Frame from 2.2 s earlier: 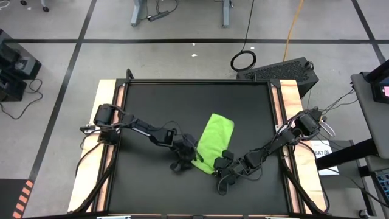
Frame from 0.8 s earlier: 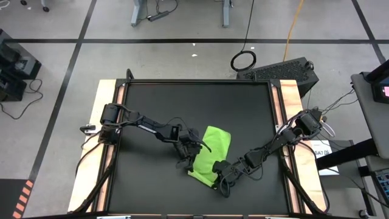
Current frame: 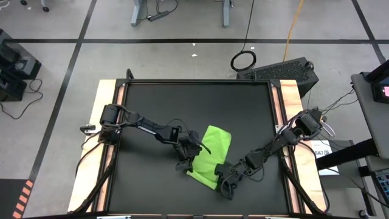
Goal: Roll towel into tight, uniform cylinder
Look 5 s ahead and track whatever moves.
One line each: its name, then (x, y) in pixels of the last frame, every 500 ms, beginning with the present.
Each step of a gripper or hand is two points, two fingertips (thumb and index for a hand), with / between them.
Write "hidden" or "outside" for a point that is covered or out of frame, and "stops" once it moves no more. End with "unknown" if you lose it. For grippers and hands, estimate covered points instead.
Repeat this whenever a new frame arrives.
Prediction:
lime green towel: (211, 157) (211, 157) (211, 157) (210, 150) (208, 144) (207, 137) (207, 131) stops
left gripper: (191, 172)/(193, 169) (192, 172)/(194, 169) (193, 172)/(194, 170) (192, 166)/(194, 163) (192, 159)/(194, 157) (192, 153)/(194, 150) (194, 150)/(196, 147) stops
right gripper: (218, 191)/(216, 184) (223, 184)/(219, 172) (220, 171)/(216, 159) (218, 159)/(215, 150) (216, 148)/(213, 142) (214, 136)/(212, 133) (217, 131)/(215, 128) (218, 139)/(212, 134) (216, 158)/(211, 151) (214, 158)/(211, 153) (213, 158)/(211, 155)

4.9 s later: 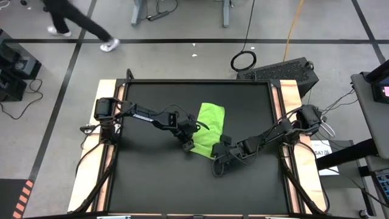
lime green towel: (208, 131) (206, 131) (206, 131) (206, 131) (206, 133) (206, 134) (206, 135) stops
left gripper: (193, 148)/(195, 146) (187, 148)/(191, 143) (186, 149)/(190, 144) (187, 155)/(192, 149) (188, 156)/(192, 151) (189, 155)/(192, 151) (190, 155)/(193, 152) stops
right gripper: (213, 158)/(211, 155) (212, 158)/(210, 155) (212, 158)/(210, 155) (212, 158)/(210, 156) (213, 160)/(212, 156) (214, 162)/(213, 156) (216, 164)/(215, 157) (215, 167)/(214, 156) (214, 167)/(213, 155) stops

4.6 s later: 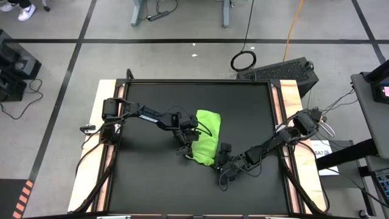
lime green towel: (205, 137) (206, 138) (207, 140) (207, 140) (207, 140) (207, 140) (208, 148) stops
left gripper: (191, 158)/(193, 155) (191, 157)/(194, 154) (192, 156)/(194, 154) (193, 155)/(194, 153) (193, 155)/(194, 153) (192, 157)/(194, 155) (190, 159)/(194, 155) (187, 166)/(193, 161) (188, 169)/(194, 163) (190, 170)/(195, 164) (194, 170)/(196, 167)
right gripper: (213, 168)/(212, 159) (214, 170)/(212, 159) (214, 172)/(212, 159) (213, 172)/(210, 159) (211, 170)/(212, 158) (213, 167)/(212, 164) (213, 175)/(211, 172) stops

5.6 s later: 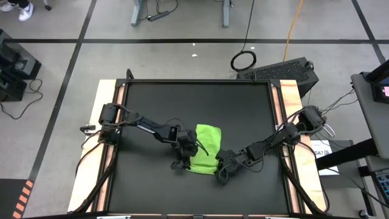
left gripper: (189, 169)/(191, 167) (190, 168)/(192, 165) (191, 167)/(193, 164) (191, 166)/(193, 164) (190, 166)/(192, 163) (188, 166)/(194, 159) (188, 173)/(193, 166) (189, 176)/(193, 165) (188, 178)/(193, 168) (188, 179)/(193, 171) (191, 177)/(194, 171)

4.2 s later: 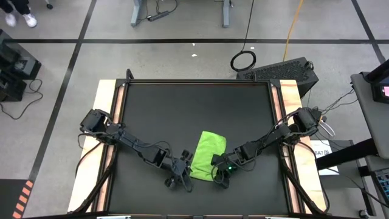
lime green towel: (208, 156) (208, 156) (208, 156) (206, 156) (205, 154) (205, 152) (206, 145) (207, 133) stops
left gripper: (187, 179)/(192, 170) (189, 178)/(193, 171) (192, 177)/(194, 171) (189, 172)/(191, 169) (188, 169)/(190, 166) (190, 167)/(191, 164) (191, 159)/(193, 156) (194, 148)/(196, 145) stops
right gripper: (216, 179)/(215, 176) (216, 179)/(215, 176) (216, 179)/(215, 176) (220, 176)/(218, 166) (219, 169)/(217, 158) (215, 161)/(213, 154) (213, 147)/(211, 144) (213, 131)/(212, 128) (215, 139)/(212, 132) (218, 148)/(216, 138) (222, 152)/(221, 141)
passer-by's hand: outside outside outside outside outside outside outside outside (146, 23)/(141, 27) (216, 10)/(211, 13) (300, 6)/(300, 10)

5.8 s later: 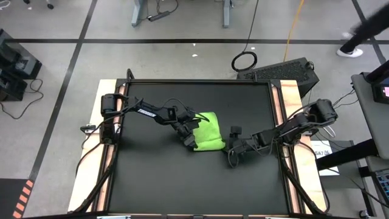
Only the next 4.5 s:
left gripper: (196, 148)/(198, 146) (196, 146)/(198, 144) (196, 145)/(197, 142) (195, 145)/(197, 142) (195, 145)/(197, 142) (194, 144)/(196, 141) (188, 139)/(192, 135) (189, 143)/(192, 136) (192, 149)/(195, 141) (196, 156)/(198, 145)
right gripper: (224, 151)/(222, 140) (223, 150)/(222, 139) (222, 148)/(222, 136) (221, 147)/(222, 133) (219, 147)/(220, 134) stops

